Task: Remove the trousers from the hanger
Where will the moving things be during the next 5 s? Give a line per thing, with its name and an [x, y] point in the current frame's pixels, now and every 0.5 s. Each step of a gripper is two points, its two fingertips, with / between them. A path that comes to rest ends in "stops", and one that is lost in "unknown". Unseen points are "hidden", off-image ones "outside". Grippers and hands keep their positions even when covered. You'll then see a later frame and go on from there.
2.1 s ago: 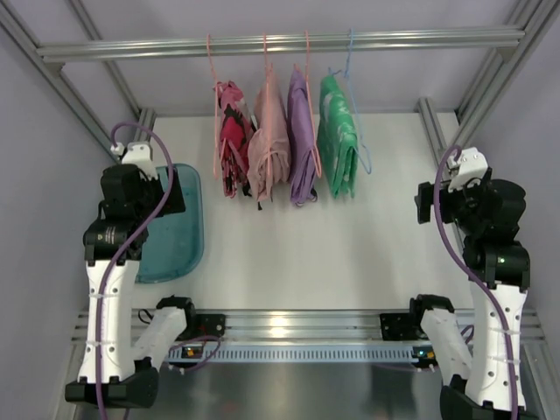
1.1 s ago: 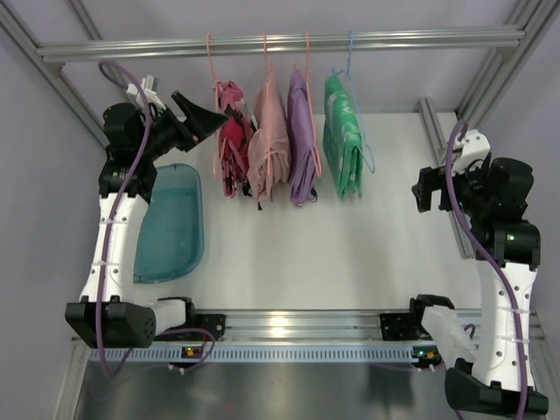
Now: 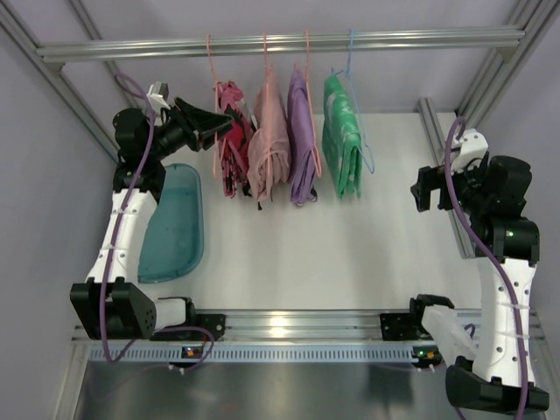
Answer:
pink camouflage trousers: [235, 138] [233, 136] [231, 125] [227, 130] [224, 147] [227, 158] [231, 165] [233, 178] [234, 193] [235, 178] [235, 168]
pink wire hanger: [216, 109] [215, 105] [212, 94] [207, 110] [205, 144] [207, 158] [209, 166] [211, 176] [215, 186] [215, 170] [214, 161]
robot's left gripper: [232, 125]/[233, 118] [233, 121]/[233, 121] [228, 105]/[228, 104] [224, 128]/[224, 128] [221, 162]/[221, 162] [222, 172]/[222, 172] [224, 182]/[224, 182] [225, 189]/[225, 190] [180, 176]/[203, 184] [199, 214]/[222, 232] [204, 198]/[224, 213]
robot's right gripper: [413, 187]/[449, 179] [414, 186]/[450, 179] [412, 177]/[449, 168] [397, 158]/[426, 150] [340, 128]/[352, 128] [246, 130]/[255, 129] [199, 149]/[208, 150] [192, 155]/[192, 155] [198, 170]/[198, 170] [199, 145]/[199, 145] [199, 140]/[199, 140]

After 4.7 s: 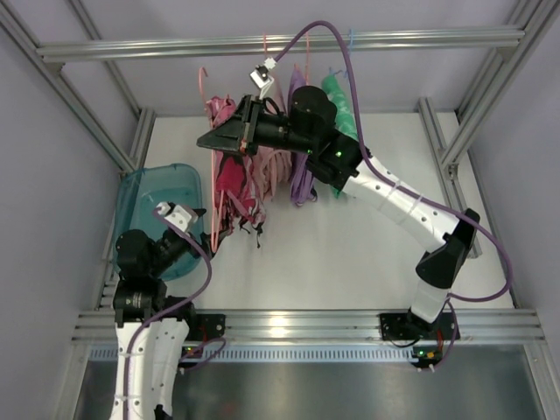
pink camouflage trousers: [235, 167] [235, 169] [236, 169] [236, 164] [237, 164] [236, 167] [235, 168] [235, 169] [227, 176] [204, 162] [154, 115]
pink wire hanger: [214, 162] [214, 159] [213, 157] [213, 156] [213, 156] [213, 156] [215, 159] [220, 168] [231, 185] [243, 198] [248, 207]
robot's left gripper: [206, 210]/[227, 230] [203, 192]/[226, 207] [206, 184]/[228, 199] [211, 181]/[233, 196] [209, 180]/[231, 194] [209, 184]/[230, 199] [215, 186]/[230, 195] [218, 187]/[219, 188] [201, 153]/[202, 153] [169, 114]/[170, 114] [90, 67]/[92, 67]
robot's right gripper: [199, 140]/[199, 140] [199, 139]/[199, 139] [197, 136]/[197, 136] [197, 136]/[197, 136] [198, 135]/[198, 135] [199, 135]/[199, 135] [199, 137]/[199, 137] [203, 144]/[203, 144] [219, 171]/[219, 171] [233, 185]/[233, 185] [248, 202]/[248, 202]

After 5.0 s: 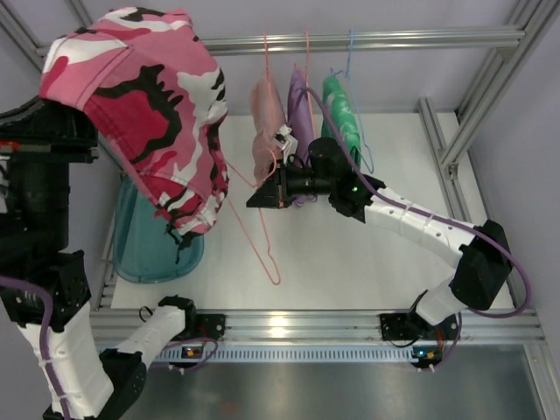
pink camouflage trousers: [149, 112] [105, 179] [91, 227] [139, 229] [156, 212] [174, 217] [181, 223] stops
pink wire hanger: [248, 207] [248, 207] [244, 189] [251, 191] [261, 182] [272, 174] [280, 177] [281, 198] [273, 213] [268, 229] [260, 246]
robot's left gripper: [81, 65]/[83, 66] [5, 120]/[7, 120] [41, 192]/[43, 191] [86, 193]/[88, 192] [110, 160]/[111, 160] [136, 188]/[138, 188] [164, 226]/[184, 232] [169, 174]/[201, 199] [205, 156]/[223, 191] [223, 173]/[234, 207] [222, 204]/[231, 233]
robot's right gripper: [248, 202]/[248, 202] [249, 204]/[249, 204] [246, 191]/[246, 191] [255, 195]/[255, 195] [265, 189]/[265, 189] [282, 178]/[282, 178] [289, 187]/[289, 187] [289, 205]/[289, 205] [277, 222]/[277, 222] [268, 223]/[268, 223] [253, 247]/[253, 247]

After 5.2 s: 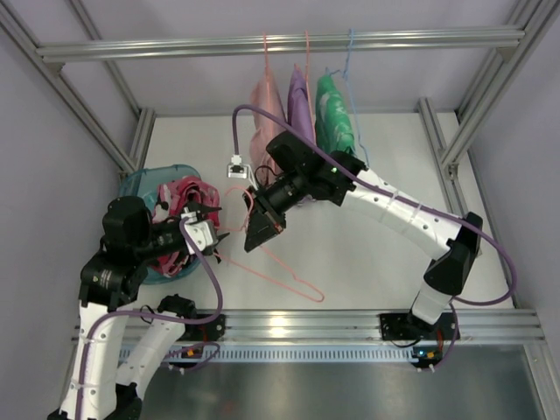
pink wire hanger: [255, 255] [250, 236] [246, 231] [248, 225] [249, 223] [264, 213] [343, 157] [444, 120] [462, 133] [466, 92] [486, 85]
robot's left gripper: [222, 209]/[229, 232] [224, 226]/[224, 226] [221, 222]/[222, 222] [224, 217]/[224, 218] [224, 217]/[224, 218] [207, 185]/[230, 220] [161, 129]/[199, 153] [183, 129]/[215, 145] [184, 135]/[216, 152] [188, 150]/[220, 168] [194, 149]/[224, 165]
robot's right gripper: [246, 250]/[246, 250] [241, 249]/[248, 238] [282, 232]/[289, 214] [293, 238]/[299, 225] [297, 234]/[297, 234] [308, 233]/[308, 233] [367, 194]/[367, 194] [463, 184]/[463, 184] [459, 182]/[459, 182] [477, 124]/[477, 124] [491, 118]/[491, 118]

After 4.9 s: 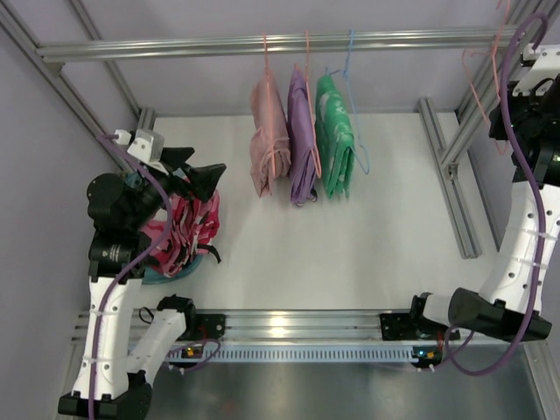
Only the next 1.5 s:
pink wire hanger: [490, 81] [474, 96] [466, 96] [463, 95]
robot's left gripper: [193, 148]/[223, 165] [198, 154]/[227, 170] [201, 170]/[228, 181] [186, 189]/[216, 200]
robot's right gripper: [495, 114]/[495, 114] [480, 136]/[480, 136] [459, 148]/[501, 148] [429, 182]/[466, 172]

